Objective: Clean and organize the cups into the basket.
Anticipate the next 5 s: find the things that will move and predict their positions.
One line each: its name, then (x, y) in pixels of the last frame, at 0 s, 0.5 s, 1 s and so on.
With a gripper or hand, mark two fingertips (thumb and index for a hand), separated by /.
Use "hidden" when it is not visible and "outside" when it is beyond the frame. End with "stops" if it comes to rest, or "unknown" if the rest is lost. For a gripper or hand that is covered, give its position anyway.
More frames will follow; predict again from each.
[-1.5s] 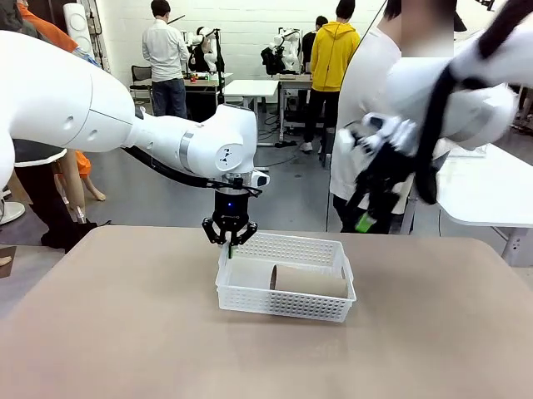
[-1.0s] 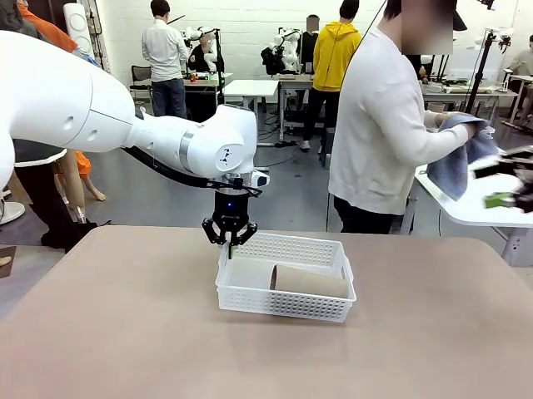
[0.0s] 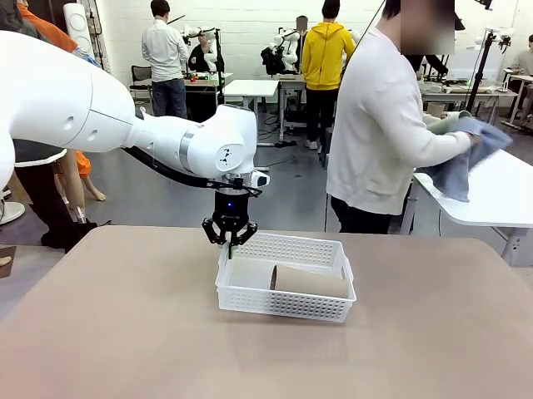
light green cup: (451, 126) (458, 158) (465, 191) (466, 242) (463, 292) stops
brown cup: (435, 119) (435, 119) (435, 119) hidden hidden hidden hidden hidden hidden hidden (463, 105)
blue towel: (462, 156) (475, 170) (488, 185) (491, 191) (486, 189) (472, 168) (458, 147) (465, 115) (469, 123) (479, 121) (477, 123)
hand on the left: (476, 136)/(483, 140) (468, 170)/(477, 178) (460, 205)/(471, 217) (450, 248)/(458, 267) (444, 273)/(447, 296) (461, 202)/(465, 217) (478, 132)/(483, 138) (456, 132)/(464, 131) (463, 126)/(473, 125) (475, 119)/(486, 119) (478, 118)/(489, 117)
hand on the right: (441, 119)/(451, 118) (449, 141)/(465, 138) (457, 163)/(479, 159) (461, 176)/(485, 172) (463, 174)/(483, 171) (460, 139)/(473, 135) (457, 104)/(463, 99) (484, 92)/(494, 87) outside outside (463, 100)/(474, 86)
robot's right gripper: outside outside outside outside outside outside (514, 284)/(528, 308) (489, 283)/(503, 306) (468, 281)/(485, 306) (469, 281)/(486, 307) (464, 286)/(481, 312)

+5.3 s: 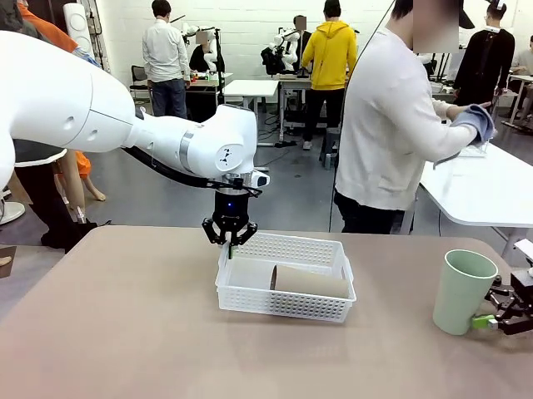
light green cup: (463, 292) (458, 289) (458, 270) (467, 229) (474, 196) (473, 196) (436, 185) (342, 199) (319, 222) (308, 237) (305, 247)
brown cup: (467, 114) (459, 120) (452, 124) (449, 126) (445, 127) (444, 124) (446, 123) hidden hidden hidden hidden
blue towel: (468, 133) (462, 138) (456, 140) (452, 140) (449, 138) (451, 131) (453, 135) (456, 154) (454, 150) (449, 151) (446, 153)
hand on the left: (476, 121)/(485, 121) (467, 127)/(476, 128) (460, 131)/(469, 133) (457, 133)/(464, 135) (454, 132)/(461, 135) (453, 126)/(461, 127) (455, 125)/(462, 127) outside outside outside outside
hand on the right: (468, 109)/(488, 104) (462, 114)/(475, 110) (457, 117)/(465, 115) (451, 120)/(459, 118) (446, 121)/(453, 120) (444, 116)/(451, 117) (446, 116)/(454, 116) outside outside outside outside
robot's right gripper: (454, 295)/(472, 321) (433, 297)/(449, 320) (433, 307)/(434, 309) (437, 263)/(449, 280) (447, 213)/(458, 229) (446, 214)/(457, 230) (419, 205)/(430, 221) (351, 222)/(356, 230) (333, 239)/(336, 246) (322, 251)/(327, 258) (320, 258)/(325, 266)

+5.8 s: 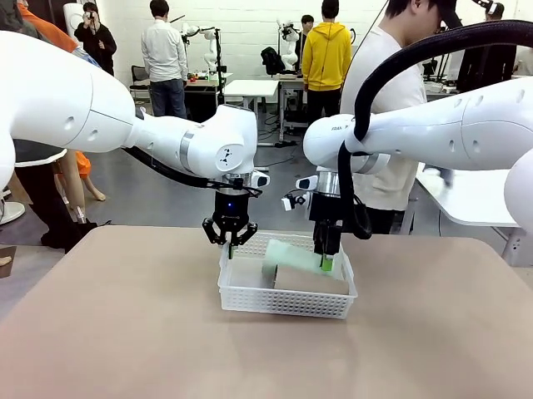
brown cup: hidden hidden hidden (455, 124) hidden (470, 116) (467, 125) (466, 140) (455, 196) (445, 251) (440, 283)
blue towel: (441, 156) (447, 157) (457, 155) (456, 140) (467, 136) (457, 139) (465, 164) (472, 189) stops
hand on the left: outside outside outside (467, 122)/(477, 126) (458, 126)/(469, 127) (456, 127)/(467, 127) (472, 157)/(477, 164) (469, 154)/(471, 164) (449, 204)/(458, 219) (430, 239)/(421, 267) (442, 214)/(432, 237)
hand on the right: outside outside outside (444, 113)/(452, 113) (447, 111)/(456, 108) (458, 108)/(474, 117) (465, 113)/(482, 132) (461, 126)/(467, 131) (469, 160)/(482, 161) (471, 166)/(487, 166) (456, 167)/(470, 168)
robot's right gripper: (319, 261)/(325, 270) (322, 242)/(330, 251) (357, 198)/(371, 214) (444, 204)/(469, 230) (505, 242)/(531, 267) (517, 256)/outside stops

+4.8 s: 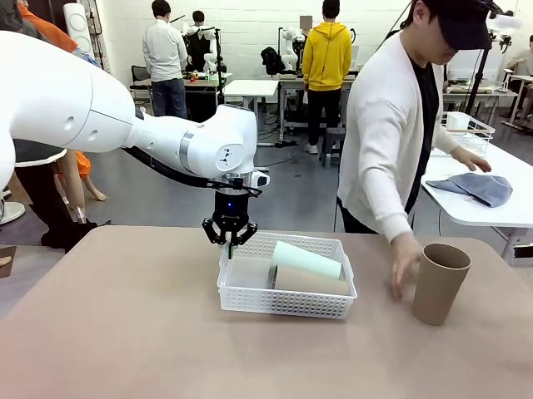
brown cup: (440, 283) (440, 283) (440, 283) (440, 283) (440, 283) (440, 283) (440, 283) (436, 282) (432, 279) (427, 277) (426, 275)
blue towel: (472, 189) (472, 189) (471, 190) (507, 134) (493, 155) (473, 187) stops
hand on the left: (419, 260)/(398, 297) (467, 169)/(466, 177) (472, 169)/(471, 179) (518, 106)/(523, 107) (509, 141)/(507, 143) (497, 186)/(488, 191) (527, 174)/(526, 180) (528, 178)/(531, 183) (522, 185)/(530, 189) (516, 193)/(528, 195) (512, 194)/(525, 193)
hand on the right: (473, 170)/(490, 170) (438, 165)/(450, 167) outside (485, 81)/(491, 76) outside outside outside outside outside outside outside
robot's right gripper: (515, 254)/outside (514, 256)/outside (504, 284)/(528, 309) (492, 295)/(514, 319) (468, 279)/(485, 303) (457, 279)/(473, 303) (457, 280)/(473, 304) (431, 284)/(449, 308) (415, 282)/(433, 307) (408, 292)/(414, 300) (407, 286)/(420, 305)

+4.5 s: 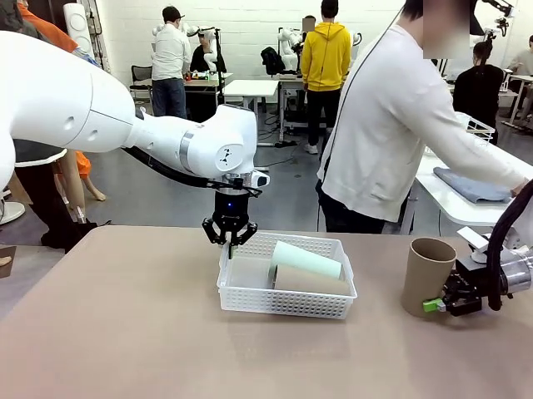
brown cup: (427, 277) (426, 275) (439, 217) (451, 188) (451, 187) (392, 193) (340, 208) (323, 224) (317, 239) (310, 254) (312, 254)
hand on the left: (516, 193)/(528, 195) (512, 194)/(525, 193) (471, 170)/(475, 173) (487, 155)/(491, 160) outside (482, 185)/(496, 194) (482, 197)/(497, 206) (483, 206)/(498, 215) stops
robot's right gripper: (408, 292)/(414, 300) (407, 286)/(420, 305) (420, 236)/(429, 251) (432, 204)/(440, 219) (432, 204)/(441, 218) (392, 202)/(401, 215) (348, 228)/(355, 237) (329, 241)/(335, 249) (324, 260)/(331, 266) (322, 256)/(330, 263) (324, 254)/(331, 262)

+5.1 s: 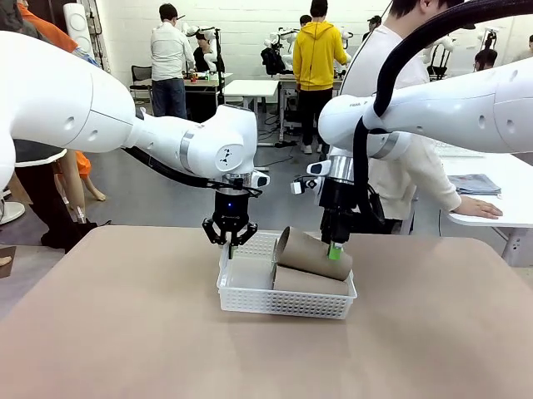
robot's right gripper: (325, 249)/(333, 258) (349, 210)/(359, 222) (411, 213)/(431, 234) (449, 242)/(467, 263) (448, 241)/(466, 262) (454, 242)/(470, 261) outside outside outside stops

